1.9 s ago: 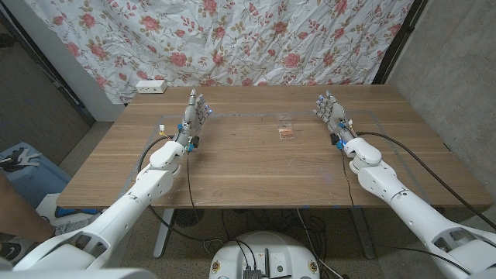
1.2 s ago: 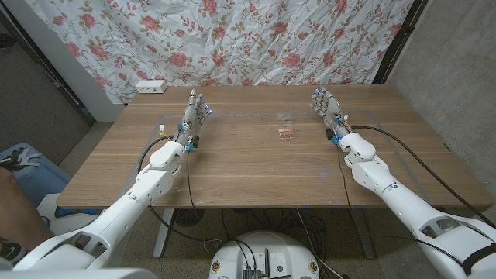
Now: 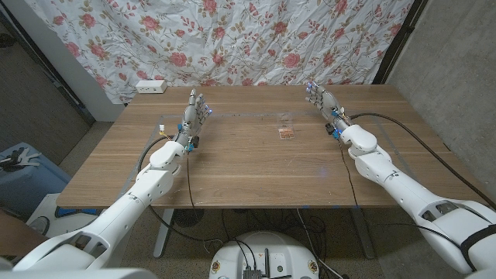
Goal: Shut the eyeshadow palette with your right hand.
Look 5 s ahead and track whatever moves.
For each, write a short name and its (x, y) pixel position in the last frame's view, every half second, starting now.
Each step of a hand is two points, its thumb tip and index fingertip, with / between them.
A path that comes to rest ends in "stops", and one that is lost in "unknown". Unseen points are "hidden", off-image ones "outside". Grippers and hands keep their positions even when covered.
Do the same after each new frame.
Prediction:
right robot hand: (312, 81)/(308, 84) (308, 80)/(306, 82) (304, 80)/(302, 82) (300, 84)/(297, 83) (294, 87)/(292, 85) (290, 91)/(289, 87) (285, 94)/(283, 93) (281, 97)/(277, 97) (279, 100)/(273, 100) (279, 101)/(273, 102) (281, 105)/(274, 105)

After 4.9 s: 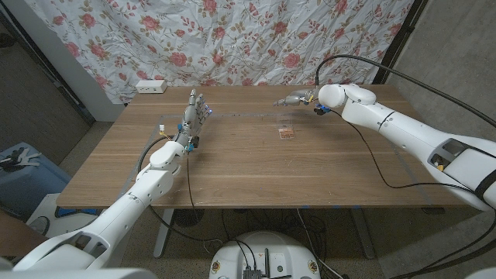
right robot hand: (281, 104)/(274, 105) (283, 108)/(273, 107) (285, 111)/(273, 109) (284, 113)/(272, 109) (283, 112)/(270, 108) (282, 112)/(269, 107) (283, 112)/(269, 107) (284, 112)/(269, 108) stops

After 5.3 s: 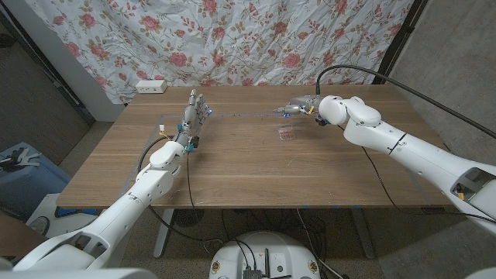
right robot hand: (286, 115)/(273, 112) (286, 116)/(274, 112) (287, 118)/(276, 114) (288, 120)/(277, 116) (289, 124)/(277, 119) (289, 127)/(277, 123) (288, 128)/(277, 125) (286, 128)/(278, 126) (282, 127)/(280, 124) (280, 127)/(282, 121) (279, 127)/(281, 118)

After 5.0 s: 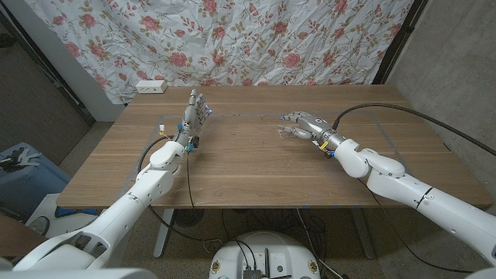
right robot hand: (279, 127)/(281, 118) (278, 132)/(280, 121) (278, 137)/(281, 125) (279, 141)/(281, 128) (279, 142)/(282, 130) (279, 142)/(282, 133) (279, 142)/(283, 135) stops

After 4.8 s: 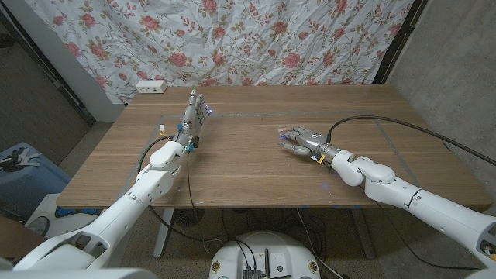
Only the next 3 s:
right robot hand: (278, 143)/(282, 137) (278, 142)/(282, 137) (278, 141)/(282, 137) (278, 138)/(281, 135) (280, 129)/(282, 126) (281, 120)/(283, 116) (282, 115)/(284, 110)

